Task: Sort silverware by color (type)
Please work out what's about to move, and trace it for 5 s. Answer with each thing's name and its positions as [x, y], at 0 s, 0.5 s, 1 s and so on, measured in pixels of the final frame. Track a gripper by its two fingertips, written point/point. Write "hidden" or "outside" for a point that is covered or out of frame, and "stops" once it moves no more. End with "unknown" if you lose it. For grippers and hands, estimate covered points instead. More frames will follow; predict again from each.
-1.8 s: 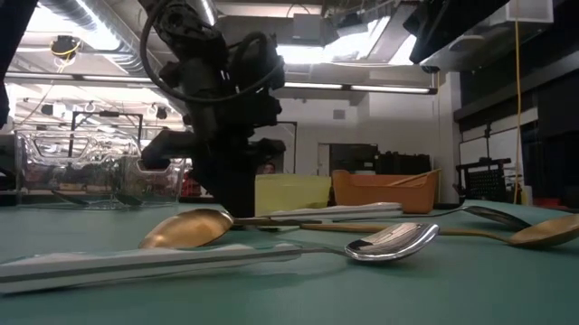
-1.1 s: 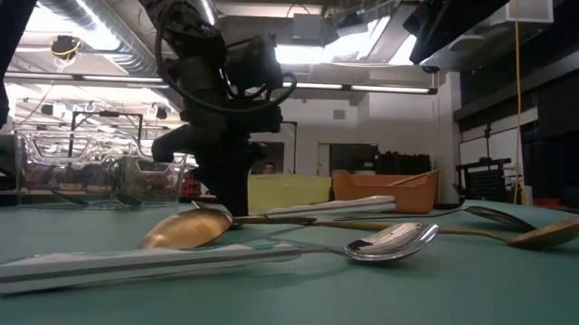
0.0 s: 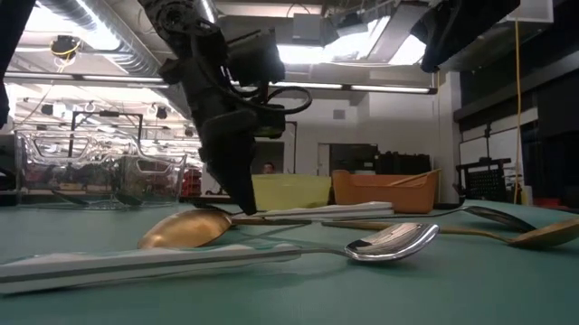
black spoon: [244, 213] [272, 175] [262, 96] [216, 50] [173, 72] [138, 119] [115, 166] [97, 192] [89, 198] stops
robot's left gripper: [250, 214]/[250, 214] [282, 184]/[283, 184] [277, 85]/[277, 84] [223, 48]/[223, 48] [173, 68]/[174, 68] [146, 120]/[147, 120] [122, 169]/[122, 169] [97, 192]/[98, 192] [93, 196]/[93, 196] [91, 195]/[95, 197] [93, 194]/[99, 197]
robot's right gripper: [438, 61]/[427, 70] [454, 70]/[441, 77] [451, 62]/[439, 68] [450, 61]/[438, 67] [446, 58]/[434, 64] [445, 57]/[434, 63] [438, 52]/[427, 59] [437, 51]/[426, 58] [437, 51]/[426, 58] stops

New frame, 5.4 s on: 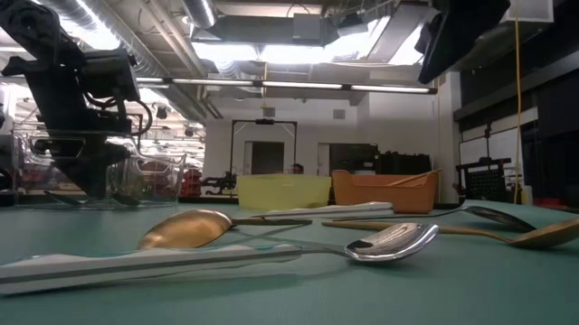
gold spoon: [481, 234] [481, 234] [481, 234] [481, 234] [481, 234] [481, 234] [481, 234] [481, 234] [479, 233] [473, 231] [449, 155]
robot's left gripper: [95, 194]/[102, 196] [98, 193]/[105, 196] [124, 177]/[132, 178] [153, 146]/[160, 146] [159, 139]/[166, 138] stops
robot's right gripper: [431, 71]/[423, 82] [421, 110]/[417, 118] [417, 144]/[414, 150] [438, 147]/[433, 154] [443, 221]/[442, 218] [439, 232]/[438, 228] [440, 234]/[439, 230] [440, 237]/[439, 232] [443, 248]/[443, 246] [443, 239]/[443, 239] [426, 147]/[426, 147]

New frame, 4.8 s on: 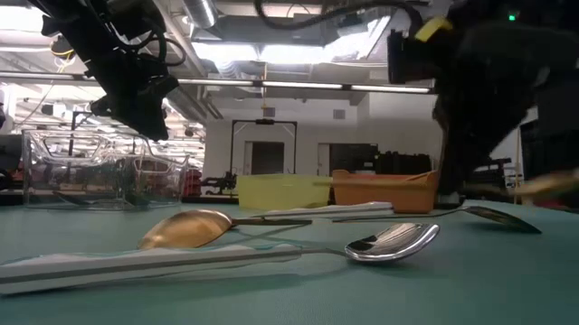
gold spoon: [472, 188] [413, 105] [379, 104] [348, 91] [321, 75] [293, 59] [265, 47] [261, 46] [257, 42] stops
robot's left gripper: [159, 139]/[166, 138] [159, 139]/[166, 138] [159, 139]/[166, 138] [163, 137]/[170, 136] [222, 78]/[227, 71] [248, 20]/[251, 10] [253, 43]/[258, 36] [254, 43]/[258, 36] [255, 42]/[260, 34] [259, 38]/[262, 29] [260, 35]/[260, 34]
robot's right gripper: [443, 190]/[443, 190] [397, 108]/[397, 108] [369, 105]/[369, 105] [336, 86]/[336, 86] [314, 47]/[314, 47] [288, 32]/[288, 32] [263, 36]/[263, 36] [258, 32]/[258, 33] [254, 26]/[254, 26] stops

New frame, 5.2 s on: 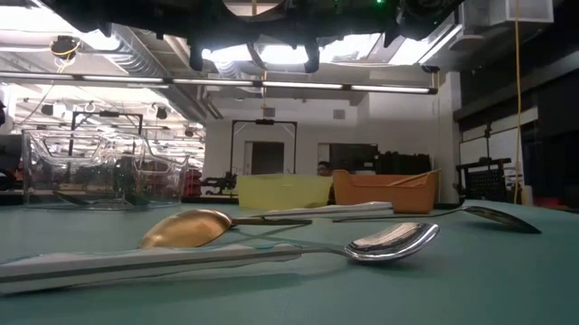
gold spoon: [255, 42] [255, 42] [255, 45] [250, 60] [233, 85] [223, 79] [218, 70] [214, 61] [214, 48] stops
robot's left gripper: [260, 35]/[260, 35] [260, 35]/[260, 35] [260, 36]/[260, 36] [258, 55]/[258, 55] [242, 90]/[242, 89] [235, 80]/[235, 79] [234, 78]/[234, 76] [228, 70]/[228, 68] [230, 55]/[230, 53] stops
robot's right gripper: [252, 23]/[253, 23] [252, 23]/[253, 24] [250, 19]/[254, 31] [291, 53]/[293, 57] [308, 60]/[304, 59] [276, 29]/[272, 21] [245, 68]/[243, 54] [245, 71]/[243, 57] [244, 71]/[242, 57] [239, 67]/[236, 52] [238, 82]/[236, 68]

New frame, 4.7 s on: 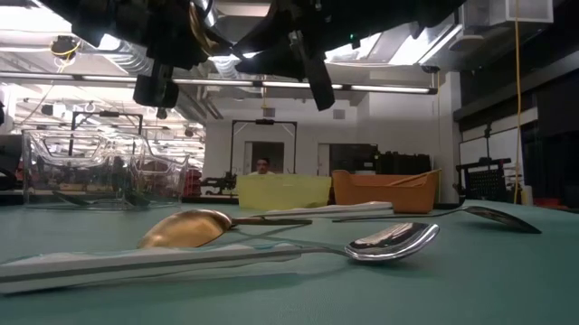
gold spoon: [215, 45] [215, 51] [219, 53] [223, 55] [236, 83] [274, 83] [326, 100] [370, 125] [378, 161] [383, 184] [383, 188]
robot's left gripper: [229, 52]/[230, 50] [228, 55]/[228, 53] [228, 57]/[229, 55] [232, 64]/[236, 52] [240, 84]/[247, 66] [235, 96]/[244, 84] stops
robot's right gripper: [240, 69]/[237, 54] [237, 80]/[235, 69] [237, 78]/[237, 77] [238, 82]/[238, 82] [252, 111]/[252, 111] [288, 113]/[288, 113] [348, 94]/[348, 94] [387, 137]/[387, 137] [394, 170]/[394, 170] [390, 188]/[390, 188] [387, 192]/[388, 191]

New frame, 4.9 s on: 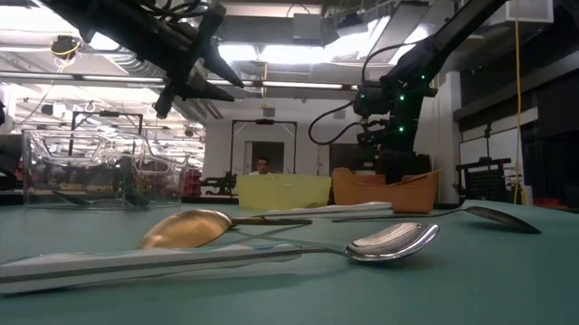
gold spoon: [382, 188] [387, 187] [392, 187] stops
white-handled spoon: [308, 213] [308, 213] [308, 213] [308, 213] [308, 213] [308, 213] [308, 213] [309, 213] [311, 213] [313, 213] [312, 198]
robot's left gripper: [235, 98]/[243, 87] [235, 98]/[243, 87] [244, 79]/[251, 65] [258, 14]/outside [327, 14]/outside [275, 139]/[269, 137] [249, 193]/[239, 195] [254, 222]/[245, 226] [261, 219]/[251, 221] [258, 229]/[247, 233] [254, 230]/[254, 230]

